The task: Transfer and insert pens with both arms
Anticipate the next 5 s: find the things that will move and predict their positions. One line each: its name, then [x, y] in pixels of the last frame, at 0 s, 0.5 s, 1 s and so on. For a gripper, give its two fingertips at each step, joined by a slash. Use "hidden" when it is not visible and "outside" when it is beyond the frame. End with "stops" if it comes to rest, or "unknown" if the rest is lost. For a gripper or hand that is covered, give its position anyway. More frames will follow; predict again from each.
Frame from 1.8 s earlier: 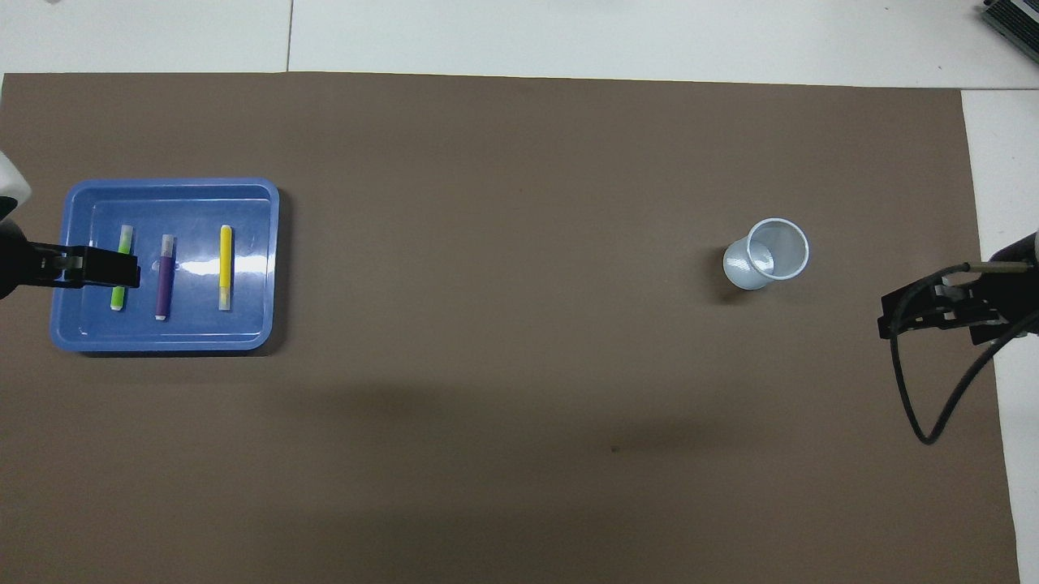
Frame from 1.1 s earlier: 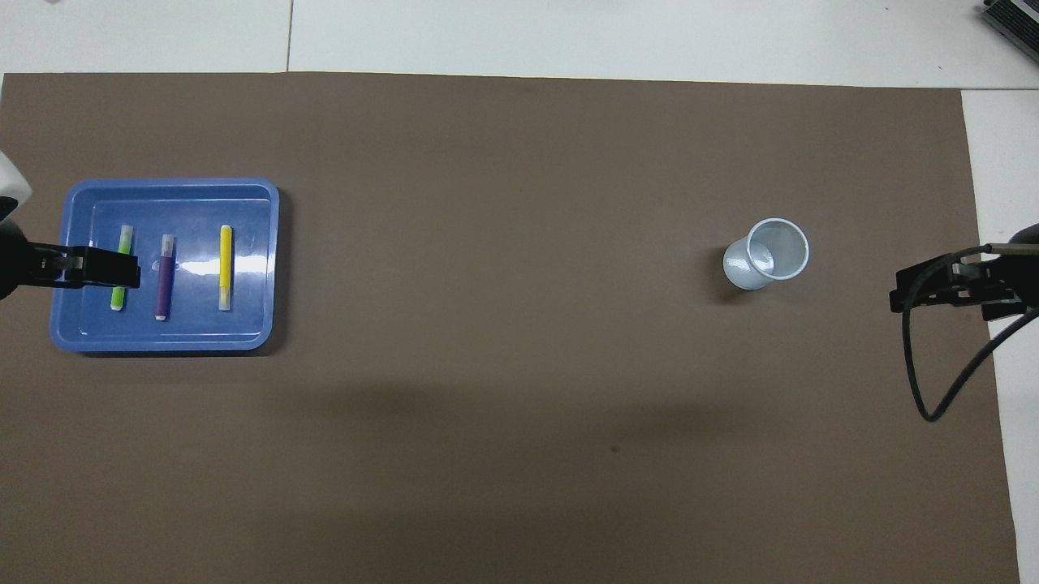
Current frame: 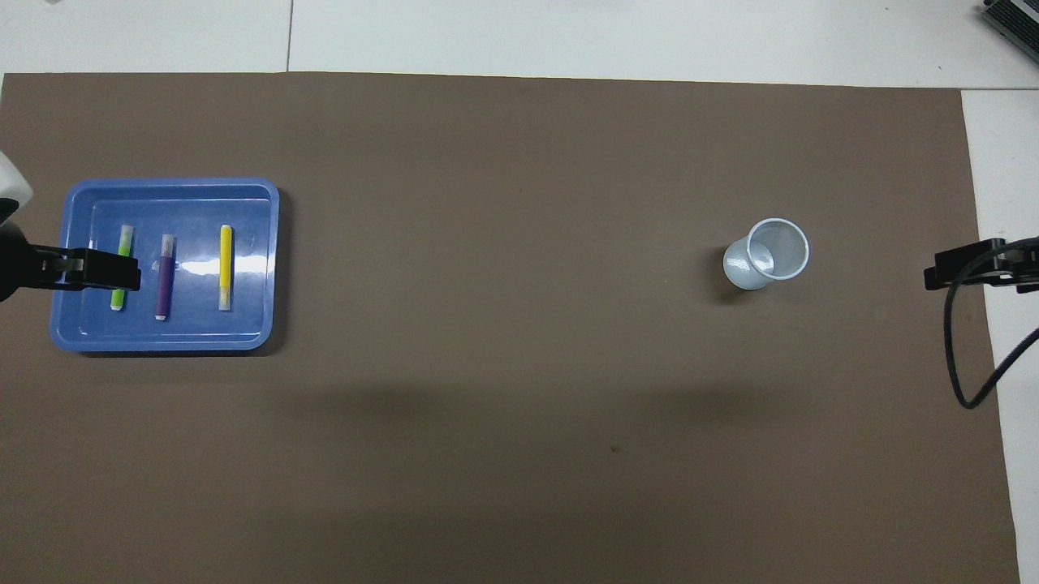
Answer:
robot's left gripper: [130, 278]/[37, 277] [125, 271]/[31, 270] [119, 267]/[24, 267] [105, 262]/[11, 263] [102, 262]/[12, 264] [120, 269]/[39, 274] [165, 248]/[97, 254] [218, 256]/[165, 256] [218, 266]/[177, 268] [239, 272]/[205, 274] [237, 273]/[210, 274]
robot's right gripper: [1020, 283]/[934, 279] [1003, 293]/[921, 287] [999, 296]/[916, 290] [996, 290]/[914, 285] [994, 317]/[913, 303] [980, 310]/[897, 299] [962, 282]/[878, 274] [914, 262]/[831, 255] [912, 268]/[829, 260] [901, 271]/[817, 266] [902, 285]/[818, 280]

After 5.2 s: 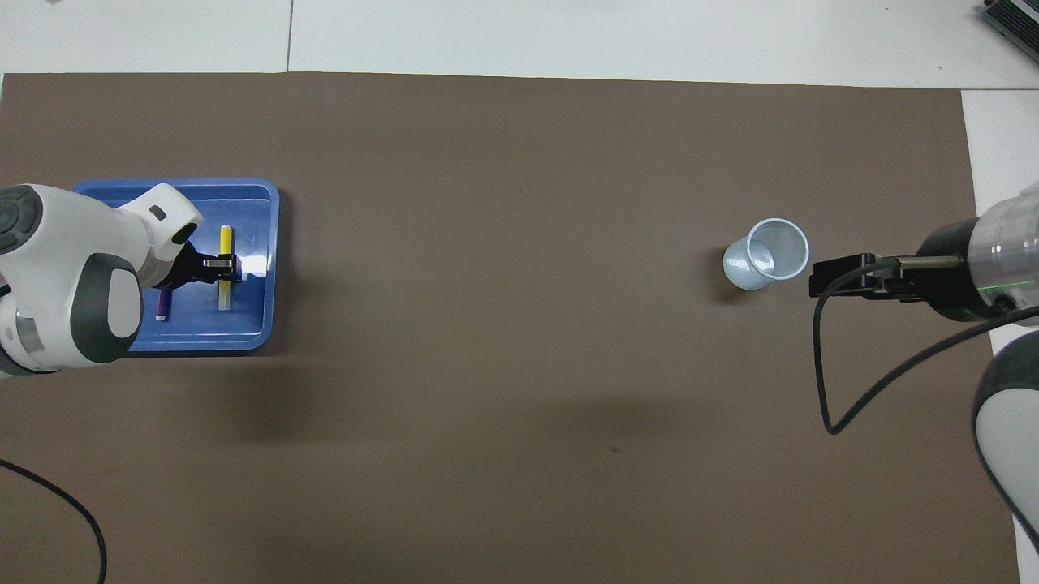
yellow pen: [226, 268] [225, 267] [218, 260] [246, 252] [289, 242] [333, 233] [379, 232] [426, 234] [473, 237] [505, 249] [522, 256]
robot's left gripper: [237, 274]/[212, 275] [236, 274]/[218, 276] [226, 275]/[216, 275] [192, 263]/[182, 260] [233, 248]/[225, 243] [318, 238]/[311, 232] [402, 245]/[395, 239] [476, 256]/[469, 248] [476, 252]/[469, 244] [520, 275]/[513, 267] [513, 270]/[506, 262]
robot's right gripper: [902, 291]/[817, 286] [882, 303]/[800, 298] [841, 321]/[768, 328] [768, 312]/[699, 323] [752, 303]/[683, 306] [697, 287]/[629, 272] [664, 237]/[610, 203] [580, 220]/[530, 193] [577, 204]/[539, 183] [544, 207]/[507, 189] [555, 197]/[517, 187]

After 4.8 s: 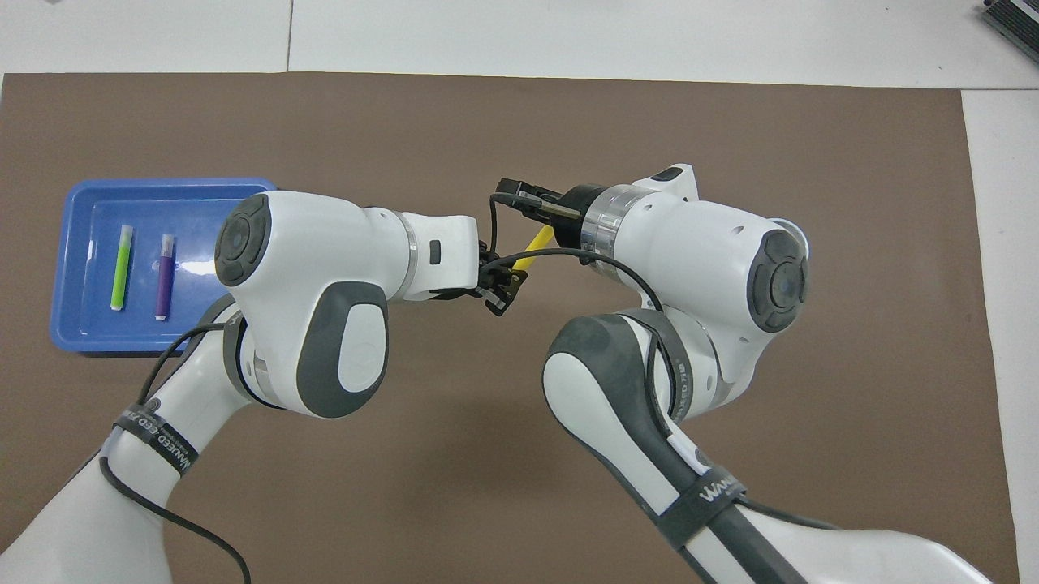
yellow pen: [524, 258] [517, 253] [512, 252] [512, 255] [517, 256] [524, 255] [659, 242] [790, 230] [797, 222] [800, 218] [786, 233]
robot's left gripper: [520, 274]/[512, 266] [506, 270]/[498, 262] [506, 269]/[498, 261] [506, 269]/[498, 261] [510, 273]/[498, 261] [473, 268]/[430, 230] [343, 218]/[297, 192] [253, 208]/[201, 183] [213, 208]/[156, 204] [172, 223]/[120, 230] [175, 243]/[131, 250]
robot's right gripper: [540, 207]/[502, 192] [575, 187]/[537, 179] [544, 213]/[509, 207] [533, 228]/[517, 226] [533, 228]/[521, 226] [554, 217]/[542, 215] [718, 198]/[705, 201] [794, 181]/[780, 187] [815, 172]/[802, 178] [799, 177]/[786, 184] [789, 190]/[776, 196]

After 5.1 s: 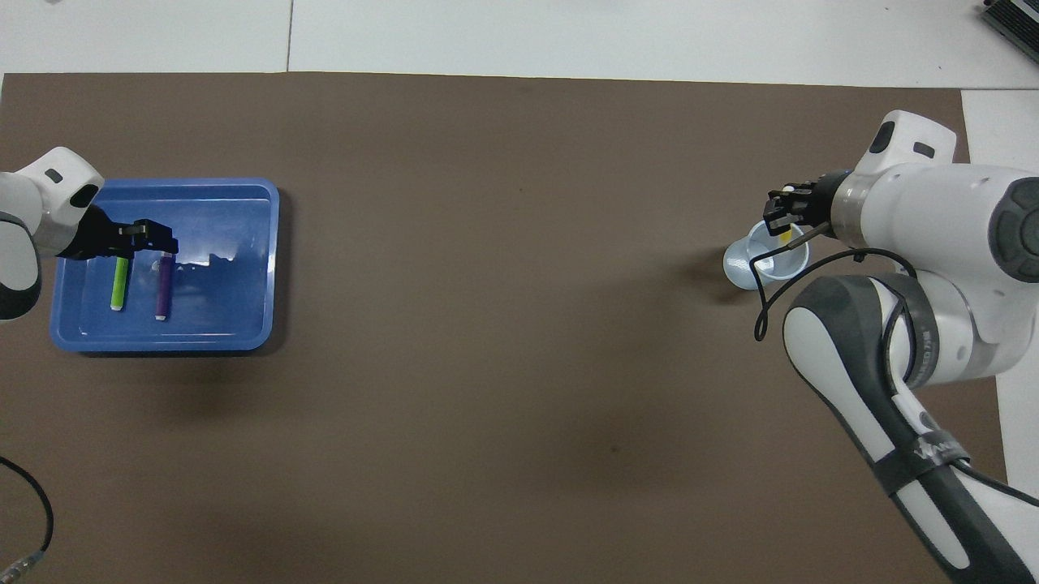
yellow pen: [784, 237] [781, 240] [775, 256] [773, 252] hidden hidden hidden [773, 251] stops
purple pen: [164, 277] [164, 277] [164, 277] [164, 277] [167, 276] [202, 267] [240, 266] [347, 242] [399, 241] [437, 240] [448, 242]
robot's left gripper: [172, 245]/[130, 251] [173, 250]/[138, 255] [175, 259]/[146, 263] [165, 261]/[156, 263] [168, 258]/[159, 260] [203, 248]/[194, 251] [271, 239]/[265, 247] [343, 233]/[340, 243] [412, 232]/[411, 243] [441, 240]/[439, 251] [441, 240]/[440, 251]
robot's right gripper: [788, 191]/[775, 198] [787, 195]/[774, 201] [814, 184]/[755, 213] [772, 196]/[706, 212] [712, 213]/[648, 210] [634, 231]/[573, 213] [587, 246]/[529, 216] [540, 263]/[491, 225] [506, 259]/[468, 228] [499, 248]/[464, 219] [489, 238]/[468, 221]

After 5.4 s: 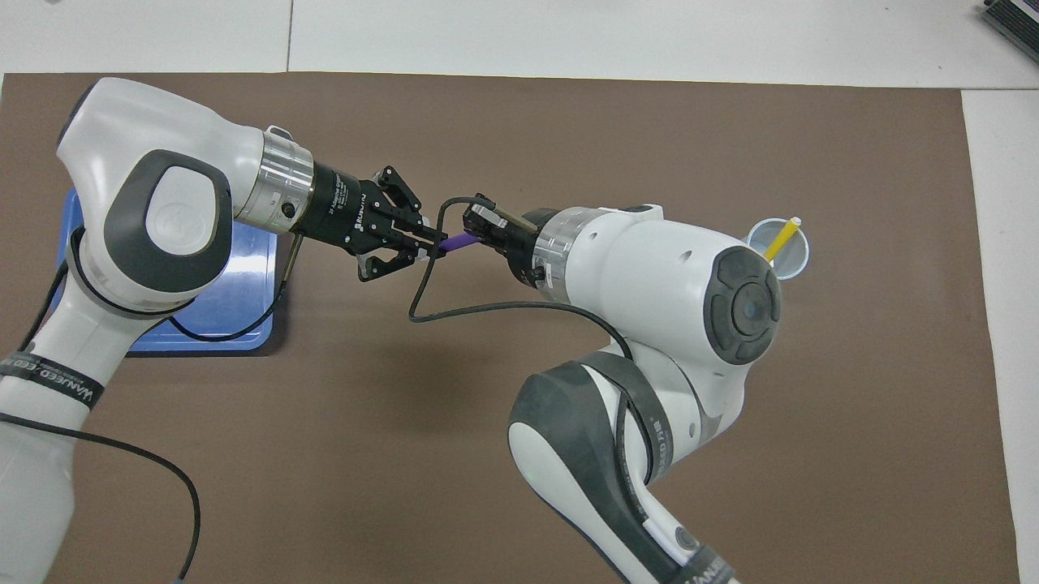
purple pen: [456, 243] [495, 243] [590, 242] [720, 231] [792, 230] [793, 236] [787, 240] [783, 243] [775, 246] [772, 256] [773, 264]
robot's left gripper: [441, 238]/[439, 249] [439, 214]/[432, 270] [417, 228]/[396, 296] [371, 252]/[329, 301] [293, 247]/[237, 263] [221, 245]/[161, 254] [171, 231]/[113, 233] [141, 228]/[85, 226] [130, 243]/[80, 237] [139, 255]/[94, 249] [130, 257]/[109, 254]
robot's right gripper: [485, 234]/[474, 226] [506, 234]/[494, 229] [640, 223]/[626, 224] [766, 195]/[753, 201] [840, 193]/[828, 200] [811, 208]/[800, 216] [804, 211]/[794, 218] [805, 216]/[796, 223] [801, 217]/[791, 225] [821, 205]/[778, 238] [829, 202]/[775, 240]

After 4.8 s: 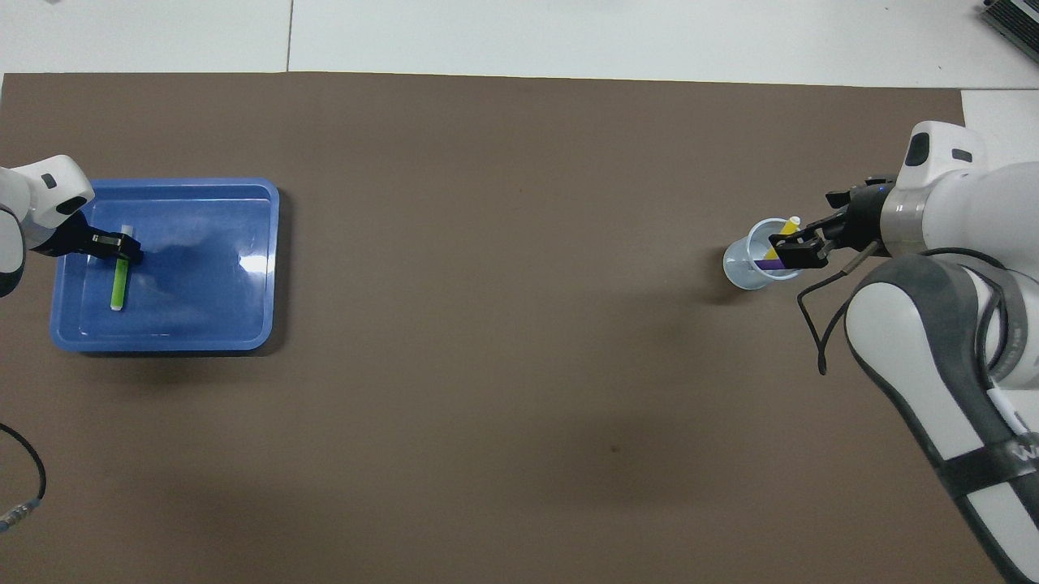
green pen: [122, 268] [118, 267] [128, 258] [149, 252] [169, 257] [181, 271] [191, 288] [239, 286] [332, 277] [401, 267] [447, 259]
robot's left gripper: [136, 256]/[101, 252] [126, 257]/[117, 256] [132, 243]/[122, 242] [151, 239]/[141, 240] [176, 238]/[167, 240] [193, 258]/[183, 262] [198, 275]/[188, 281] [273, 277]/[264, 285] [348, 266]/[342, 277] [402, 261]/[398, 272] [444, 251]/[441, 263]
robot's right gripper: [829, 201]/[776, 241] [803, 208]/[746, 238] [710, 230]/[646, 237] [645, 234]/[581, 224] [635, 216]/[574, 199] [585, 219]/[532, 182] [538, 244]/[492, 200] [535, 242]/[494, 194] [516, 256]/[475, 211] [503, 266]/[464, 227] [494, 268]/[461, 235]

